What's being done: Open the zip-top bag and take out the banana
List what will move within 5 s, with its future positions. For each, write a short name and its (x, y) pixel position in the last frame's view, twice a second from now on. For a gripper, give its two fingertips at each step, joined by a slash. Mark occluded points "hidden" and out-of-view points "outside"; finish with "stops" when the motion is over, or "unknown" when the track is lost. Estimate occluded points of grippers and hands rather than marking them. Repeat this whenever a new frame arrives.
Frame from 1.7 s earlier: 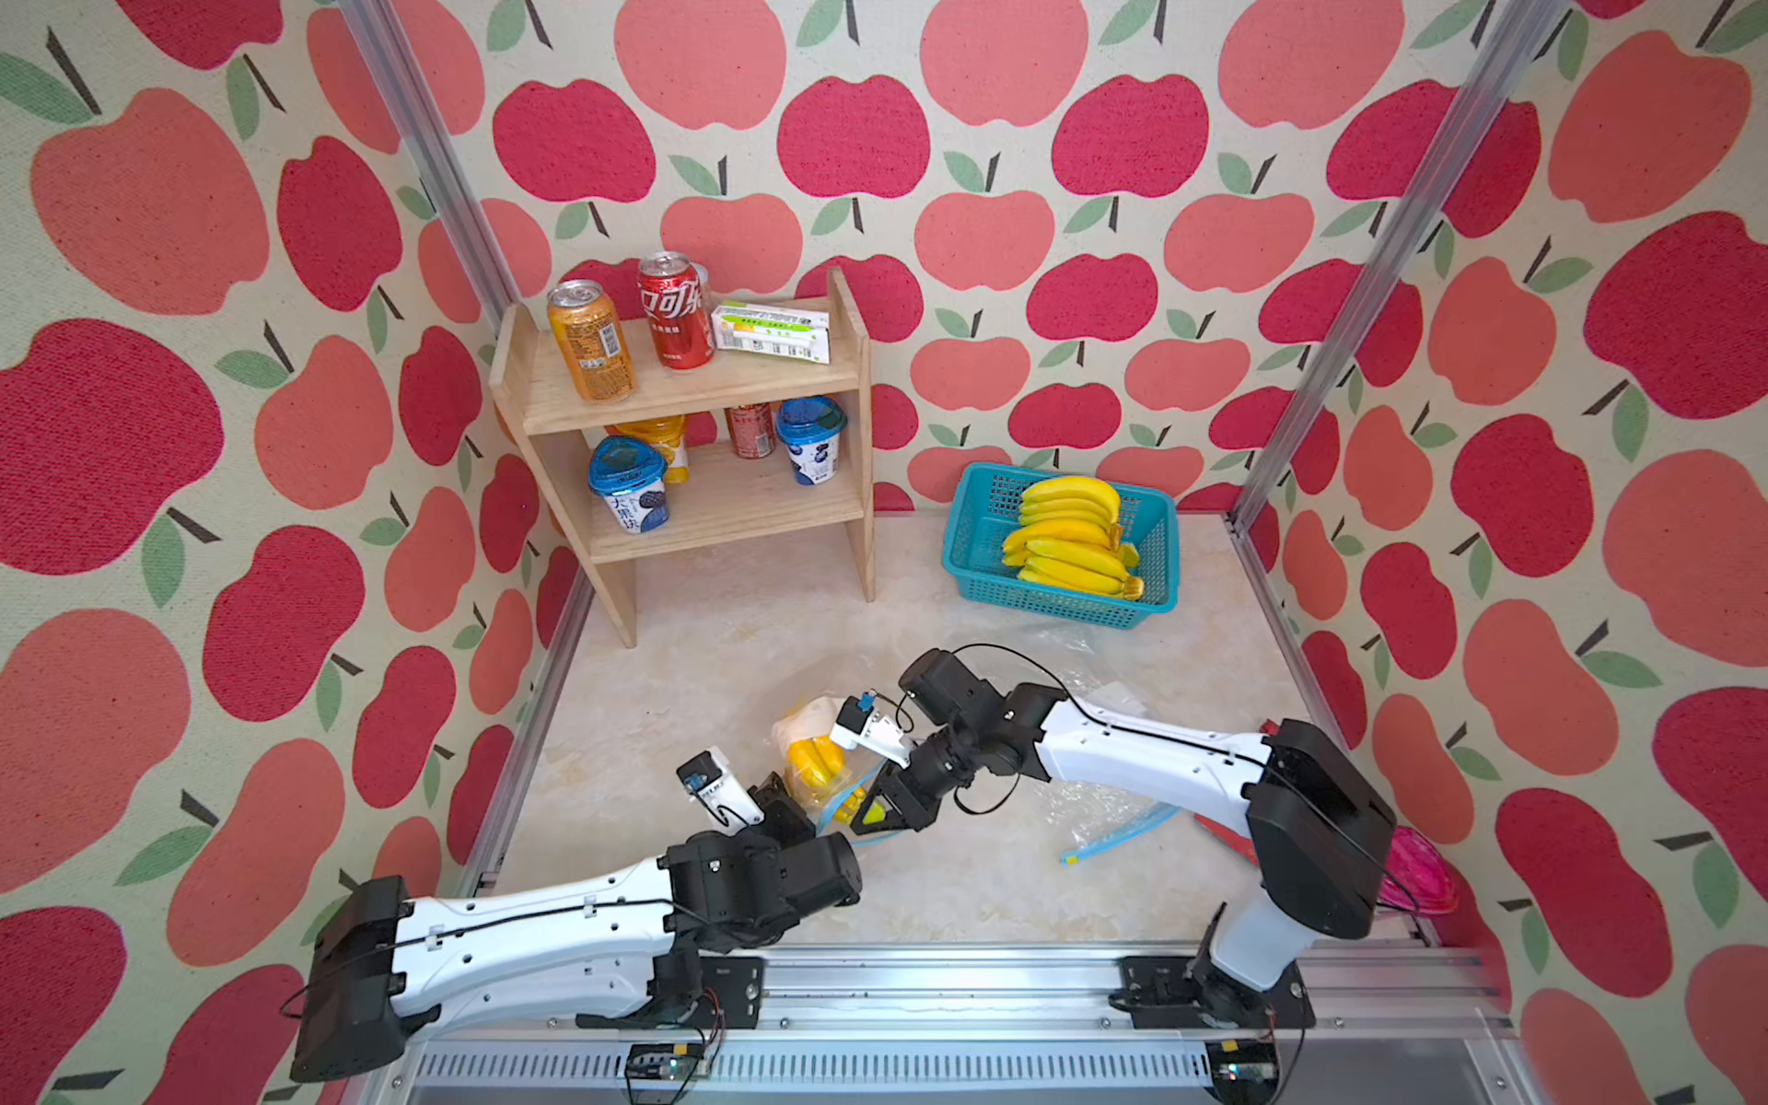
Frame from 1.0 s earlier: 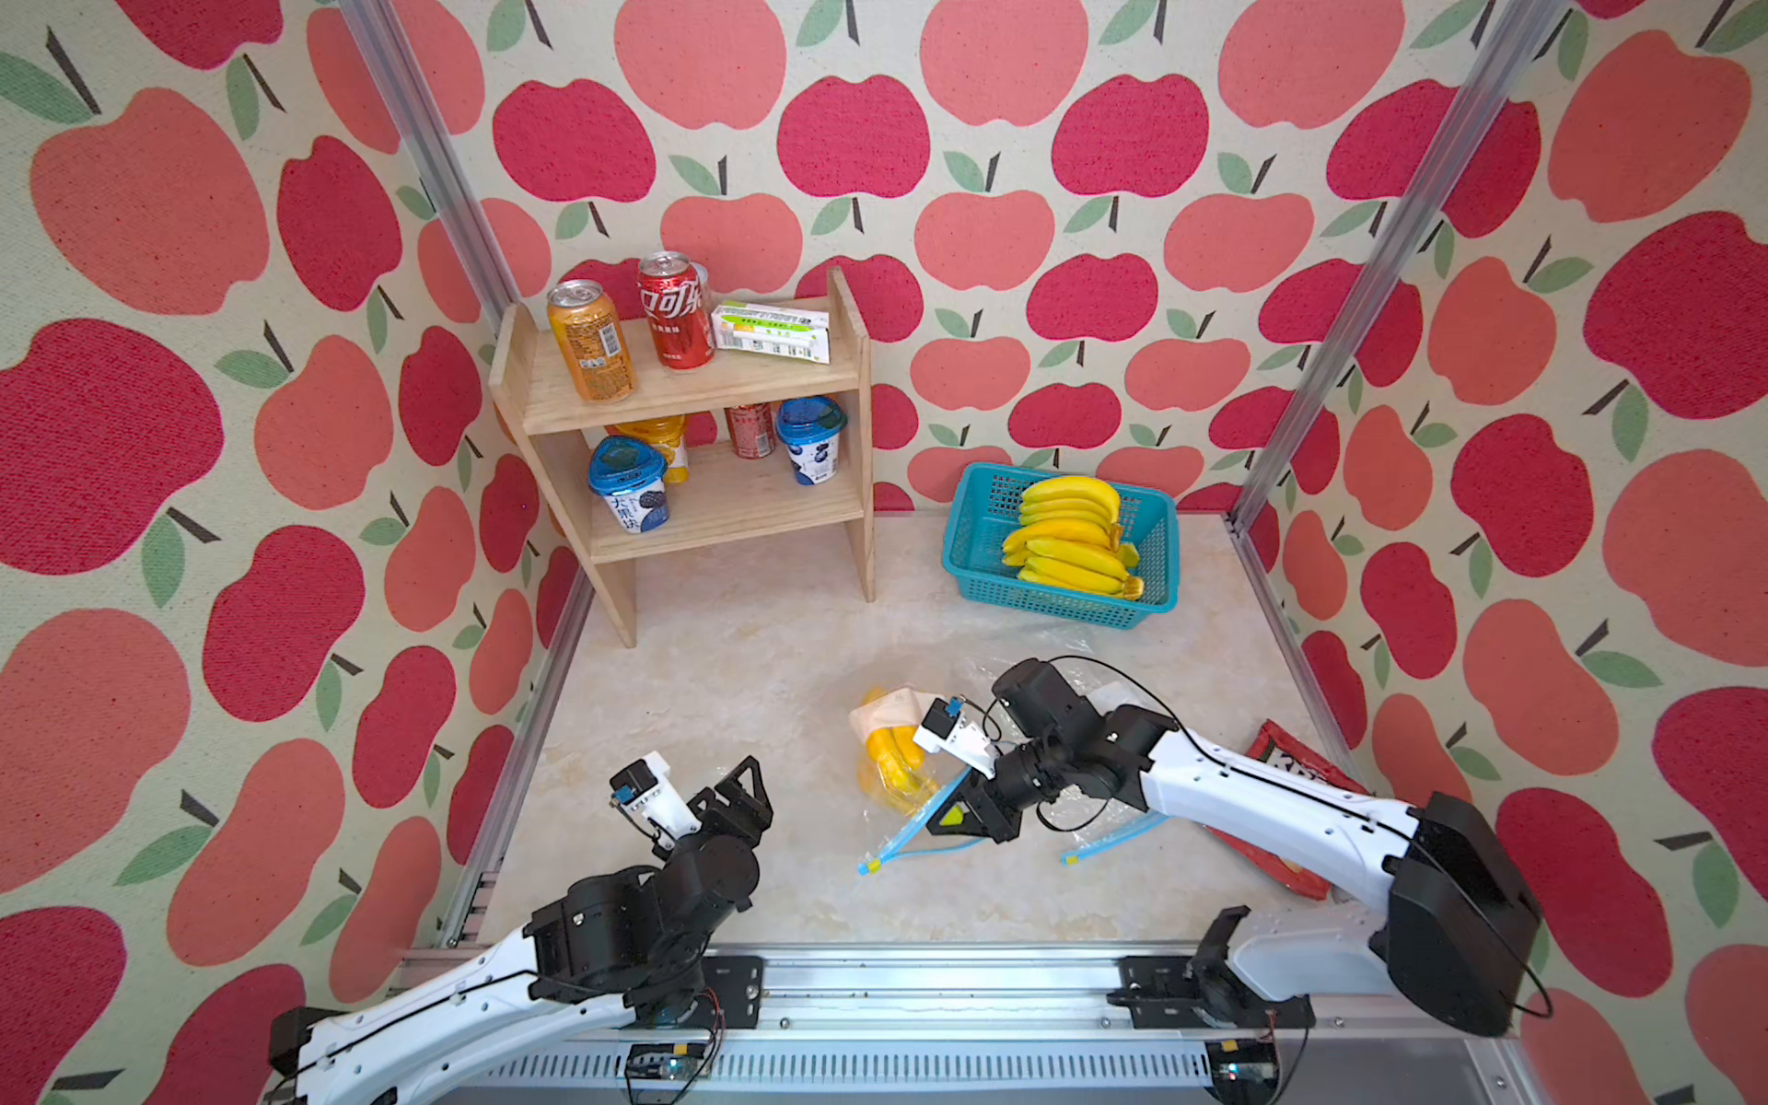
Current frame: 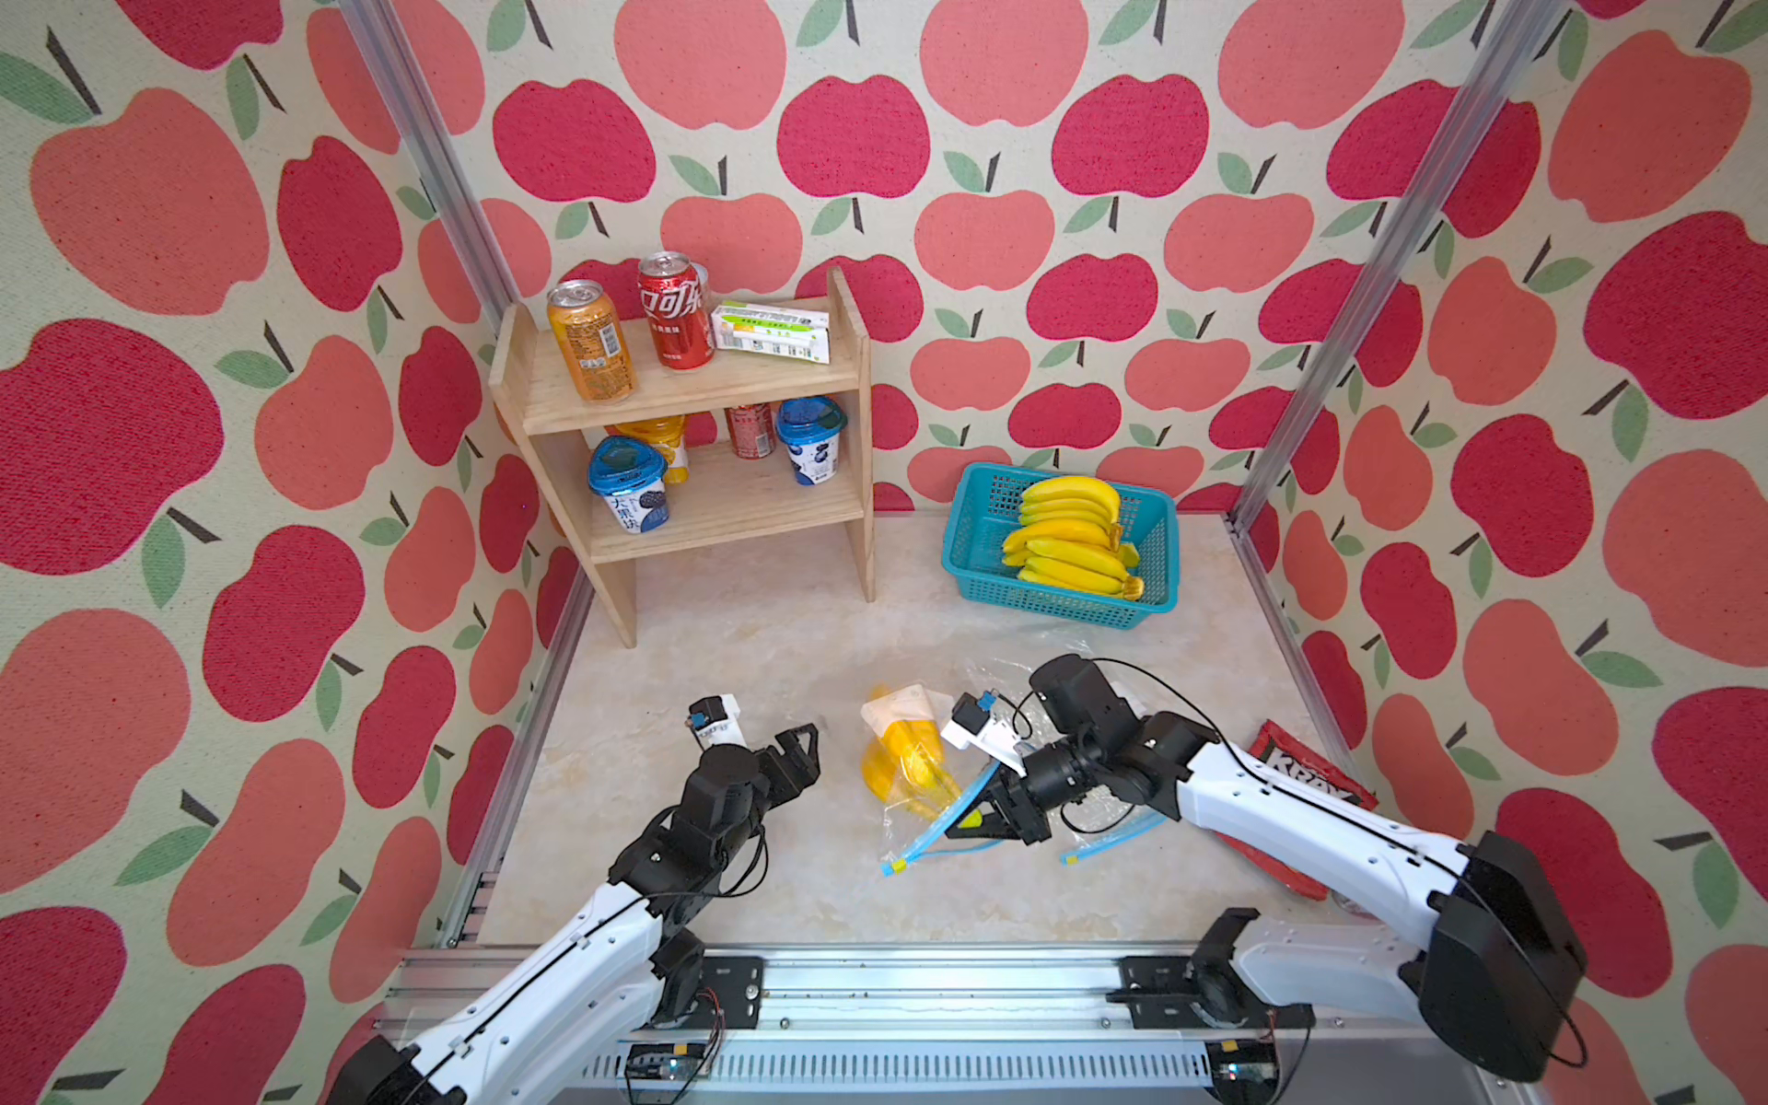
yellow banana bunch: (920, 773) (915, 776) (911, 773) (909, 771) (907, 769) (892, 776) (874, 780) (855, 784) (837, 787) (848, 796) (862, 743)
clear zip-top bag with blue seal: (920, 768) (915, 771) (911, 768) (909, 765) (907, 764) (892, 771) (873, 773) (854, 776) (834, 779) (845, 787) (865, 735)
robot's left gripper: (768, 752)/(814, 729) (761, 734)/(804, 713) (776, 727)/(804, 714) (795, 713)/(796, 712) (749, 715)/(786, 692) (762, 736)/(791, 706) (761, 721)/(779, 693) (758, 729)/(775, 697) (753, 714)/(753, 713) (735, 744)/(746, 721) (743, 764)/(764, 722)
robot's right gripper: (946, 832)/(946, 827) (944, 838)/(944, 833) (944, 835)/(943, 830) (941, 834)/(940, 829) (943, 830)/(942, 825) (928, 841)/(927, 836) (898, 832)/(898, 827) (879, 838)/(877, 833) (870, 851)/(868, 846) (886, 863)/(884, 858) (892, 815)/(892, 809)

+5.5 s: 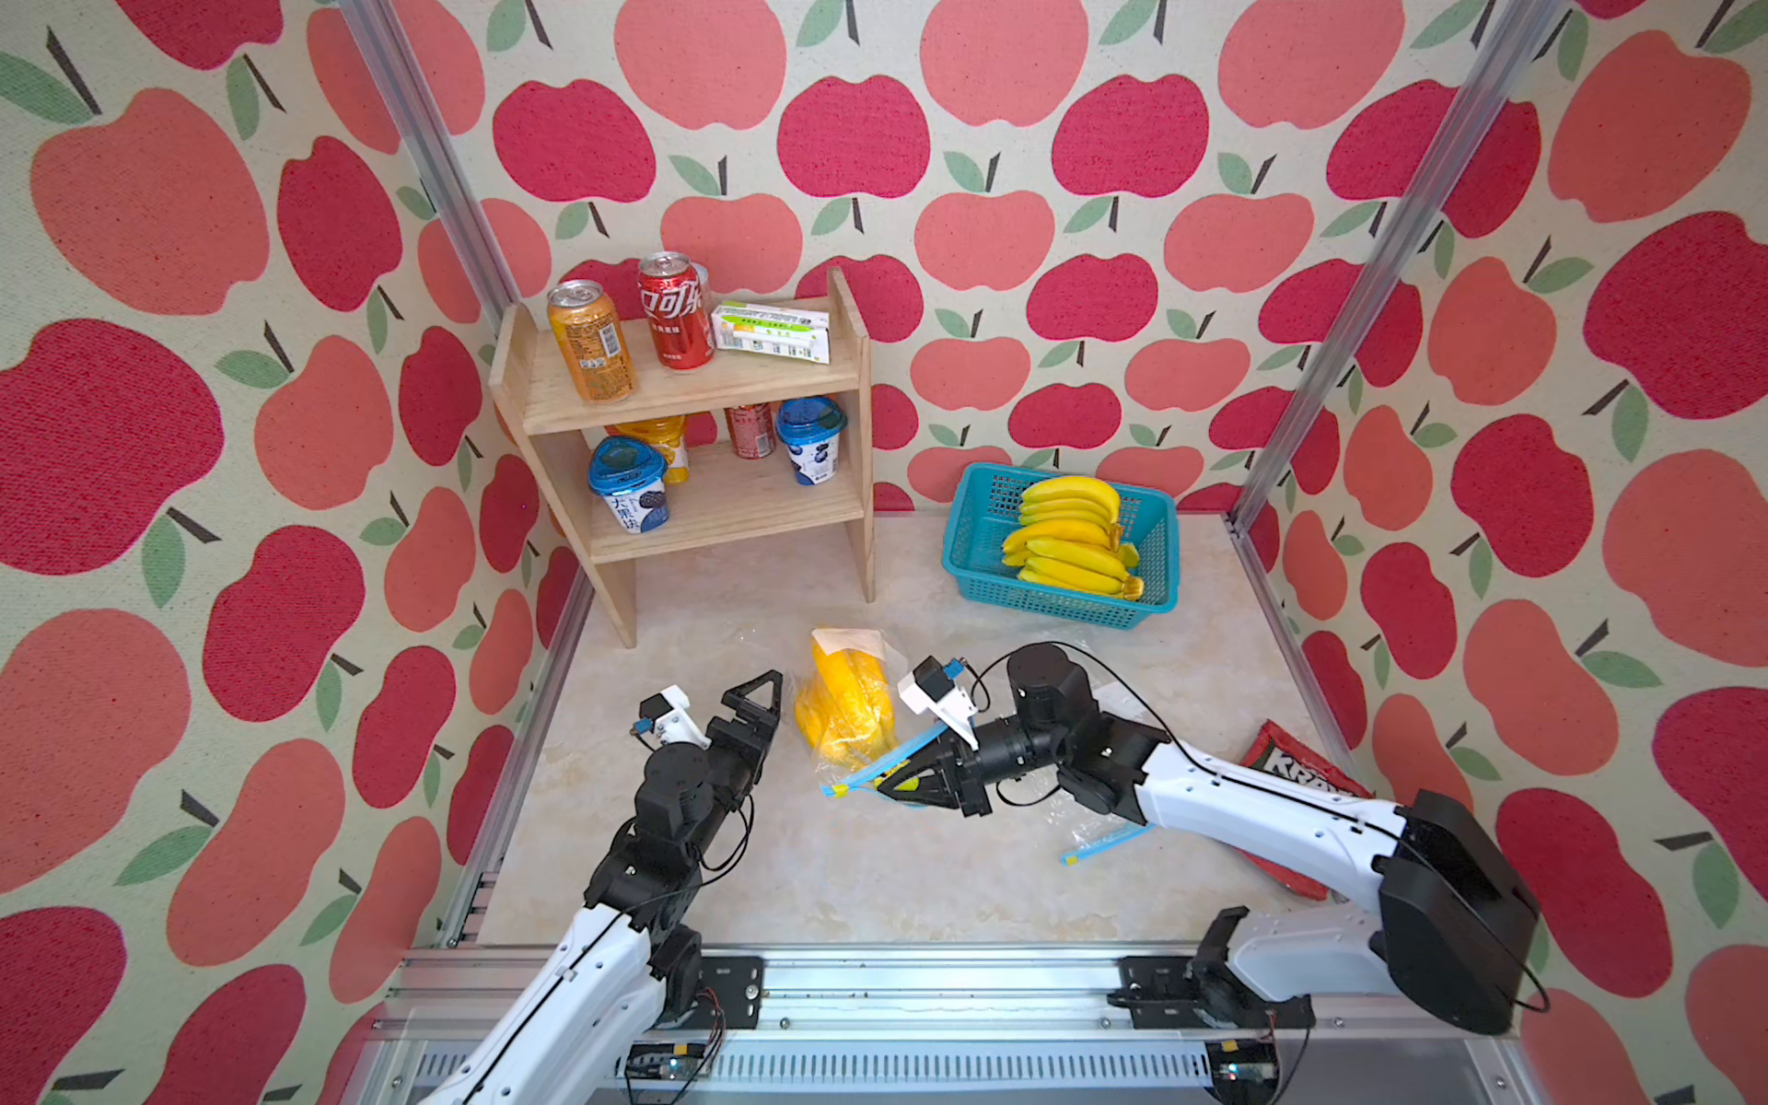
yellow banana bunch: (854, 718) (851, 765) (846, 800) (839, 793) (848, 786) (872, 785) (897, 786) (923, 787) (968, 674) (1019, 532) (1019, 475)
clear zip-top bag with blue seal: (859, 710) (851, 754) (846, 798) (843, 807) (854, 800) (861, 784) (866, 767) (872, 749) (883, 755) (896, 766) (902, 772)
robot's left gripper: (764, 719)/(778, 675) (764, 712)/(790, 664) (748, 702)/(793, 659) (775, 722)/(823, 683) (781, 758)/(829, 715) (796, 766)/(842, 721) (808, 739)/(854, 696) (811, 718)/(860, 680) (801, 718)/(852, 680) (798, 726)/(850, 689) (796, 737)/(849, 699)
robot's right gripper: (880, 791)/(879, 786) (881, 830)/(881, 826) (888, 853)/(888, 848) (887, 856)/(888, 851) (896, 847)/(897, 841) (909, 850)/(910, 845) (911, 839)/(912, 834) (961, 864)/(961, 860) (1038, 784)/(1041, 778) (1036, 589)/(1042, 587) (994, 506)/(999, 505)

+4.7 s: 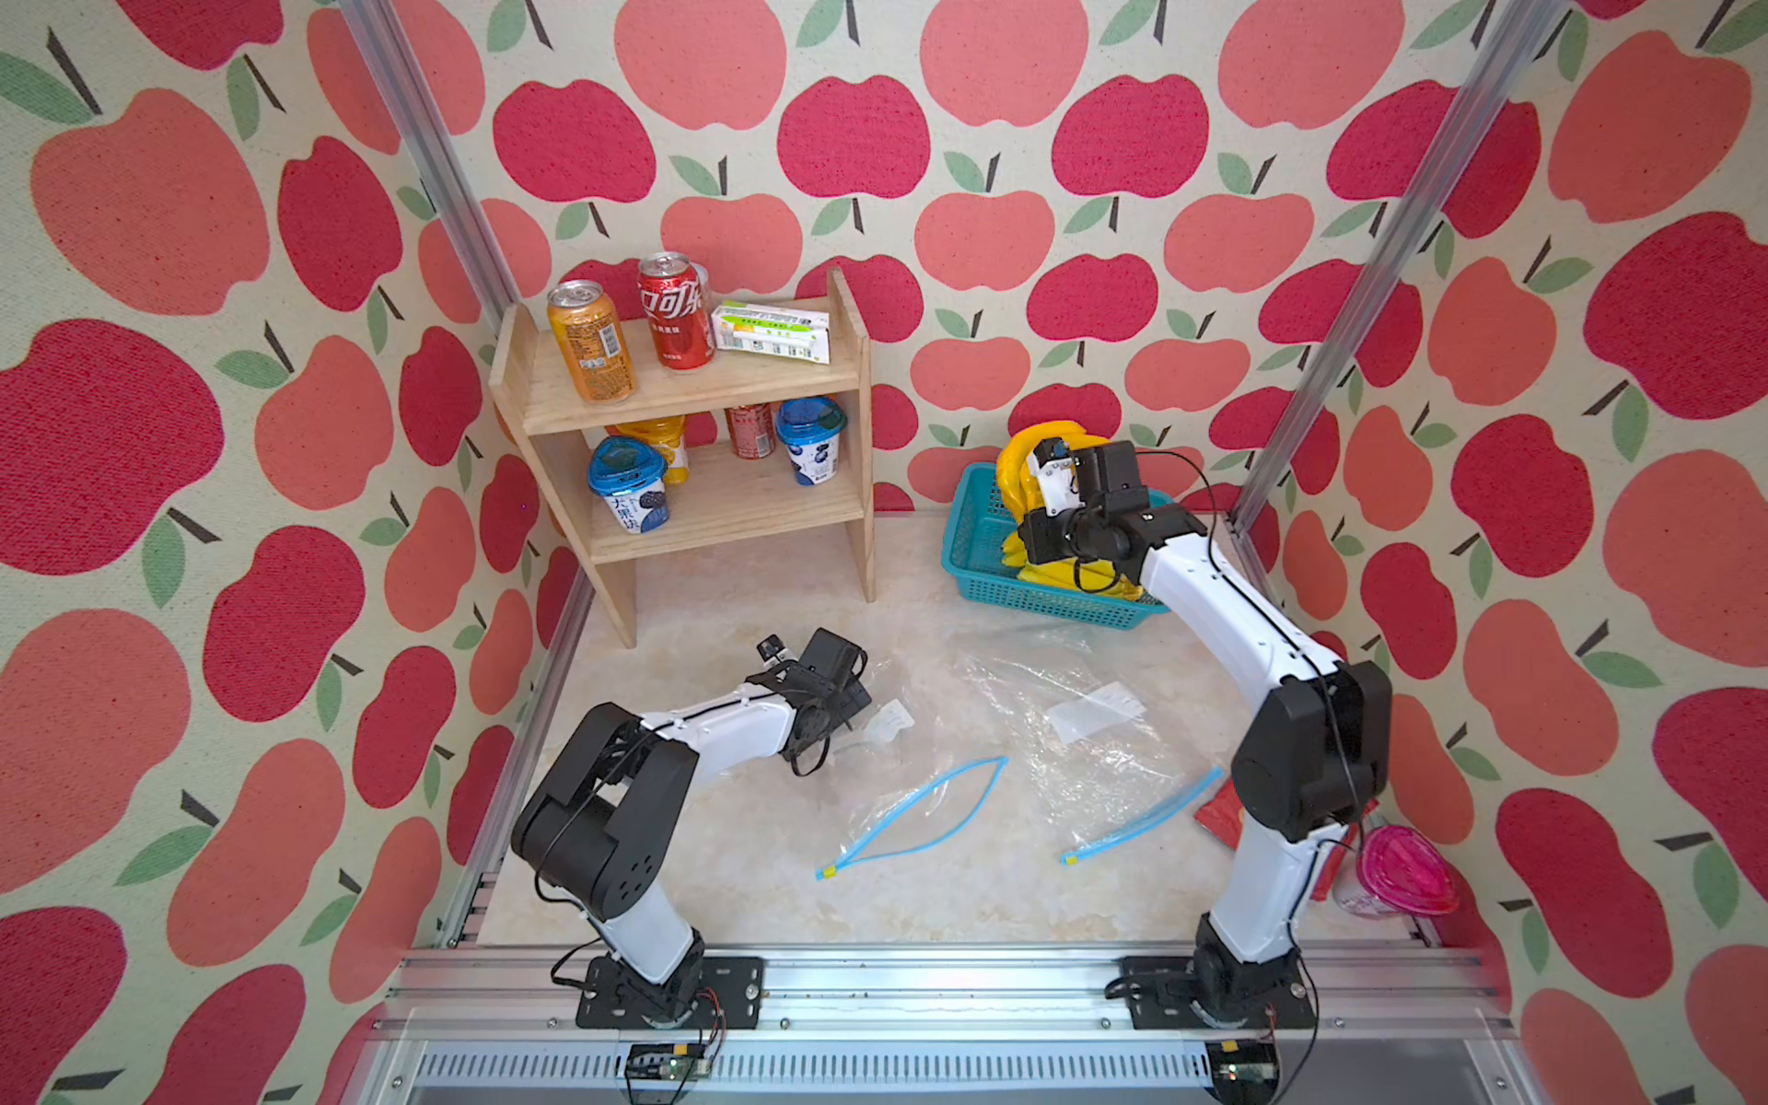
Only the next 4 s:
yellow banana bunch: (1039, 475) (1005, 475) (1005, 514) stops
robot's left gripper: (798, 731)/(850, 694) (796, 737)/(849, 699) (797, 738)/(850, 700) (798, 738)/(851, 700) (798, 736)/(851, 698) (788, 730)/(849, 698) (663, 695)/(736, 680) (661, 681)/(727, 673) (690, 666)/(753, 669)
robot's right gripper: (1020, 531)/(1026, 529) (989, 522)/(995, 522) (986, 569)/(991, 569) (988, 565)/(1008, 564) (964, 587)/(1021, 577) (1059, 631)/(1127, 615) (1123, 686)/(1191, 686) (1132, 661)/(1199, 666) (1131, 661)/(1198, 665)

